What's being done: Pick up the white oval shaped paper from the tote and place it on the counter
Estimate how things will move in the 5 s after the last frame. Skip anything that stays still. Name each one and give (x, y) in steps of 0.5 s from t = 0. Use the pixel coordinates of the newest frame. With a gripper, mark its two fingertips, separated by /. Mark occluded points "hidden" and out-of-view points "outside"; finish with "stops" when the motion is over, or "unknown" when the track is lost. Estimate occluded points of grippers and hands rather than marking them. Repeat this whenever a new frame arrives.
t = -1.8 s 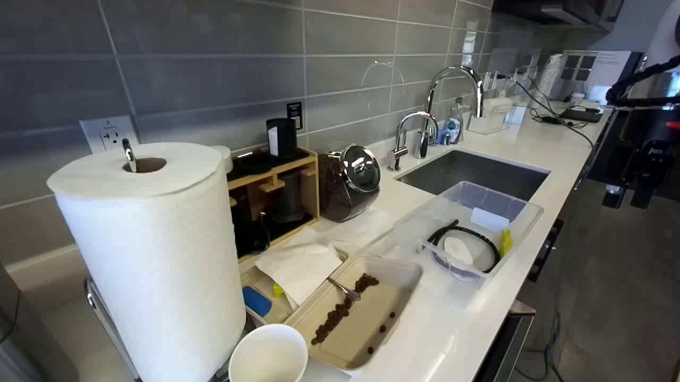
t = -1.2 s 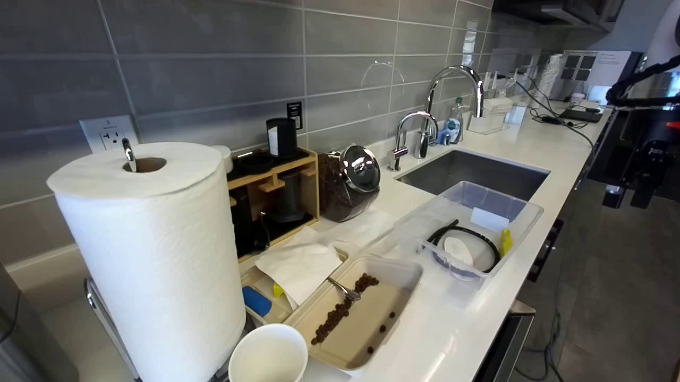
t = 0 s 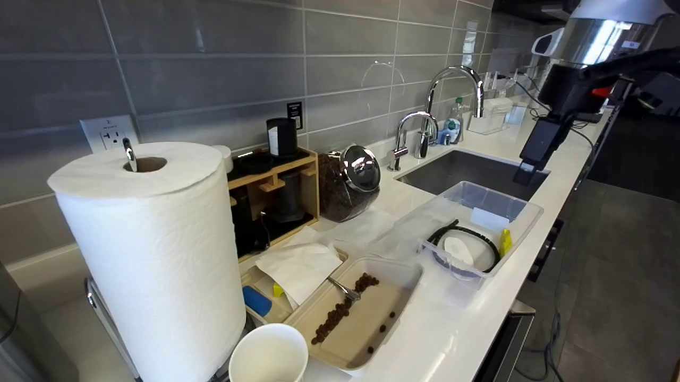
gripper: (534, 169)/(520, 184) (505, 195)/(493, 212) (504, 196)/(490, 213) (486, 204)/(462, 216) (474, 213)/(452, 225) (470, 227)/(452, 240) (467, 232)/(449, 245) (465, 234)/(449, 248) (465, 242)/(446, 254) (465, 243)/(440, 252) (469, 246)/(442, 254)

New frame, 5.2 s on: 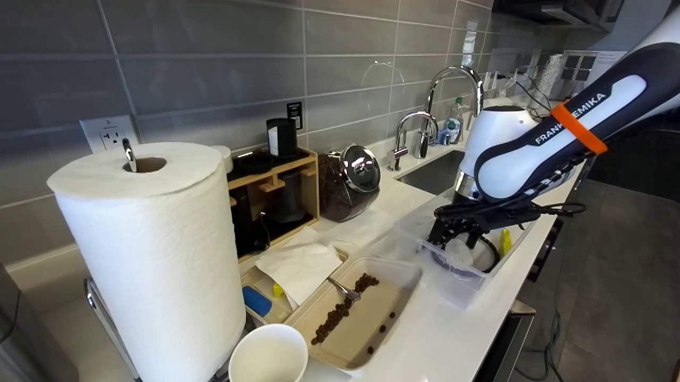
white oval paper: (458, 253) (460, 254) (462, 253) (466, 244) (470, 232) (473, 206) (469, 182) (467, 179) (464, 166) (442, 161) (427, 164)
gripper: (468, 248)/(440, 255) (467, 253)/(439, 260) (459, 260)/(446, 263) (452, 248)/(451, 248) (455, 228)/(455, 228) (456, 201)/(456, 201) (452, 175)/(452, 175) (452, 175)/(452, 175) (454, 163)/(454, 163) (439, 162)/(439, 162) (432, 166)/(432, 166)

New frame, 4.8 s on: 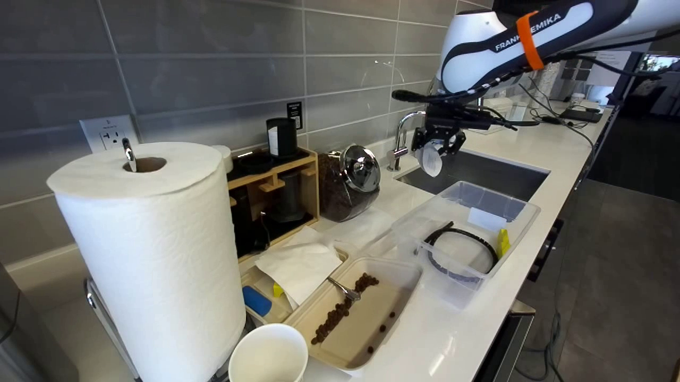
white oval paper: (431, 159) (419, 170) (416, 181) (413, 184) (408, 172) (409, 174) (410, 175) (412, 173) (413, 173) (420, 174) (424, 179)
gripper: (433, 163)/(433, 163) (428, 175)/(428, 175) (426, 187)/(426, 187) (433, 181)/(417, 180) (443, 159)/(414, 159) (443, 154)/(414, 154) (442, 163)/(413, 162) (445, 167)/(416, 167) (445, 159)/(417, 162) (451, 162)/(423, 166) (456, 167)/(427, 171)

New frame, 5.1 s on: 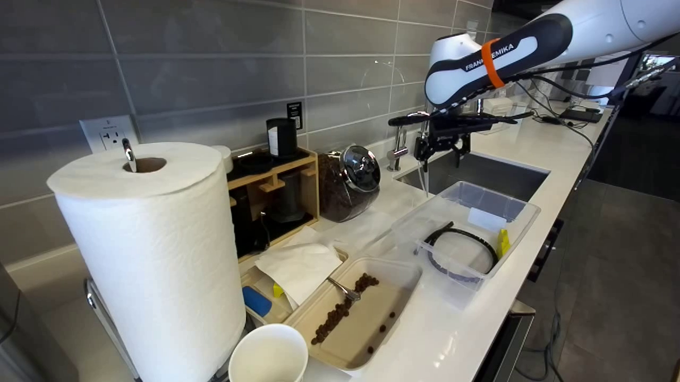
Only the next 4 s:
white oval paper: (425, 179) (424, 181) (424, 182) (422, 183) (417, 187) (417, 197) stops
gripper: (456, 167)/(427, 172) (456, 169)/(427, 174) (455, 170)/(426, 174) (453, 173)/(424, 177) (449, 175)/(420, 177) (448, 177)/(419, 176) (454, 166)/(425, 164) (463, 134)/(438, 133) (475, 121)/(454, 121)

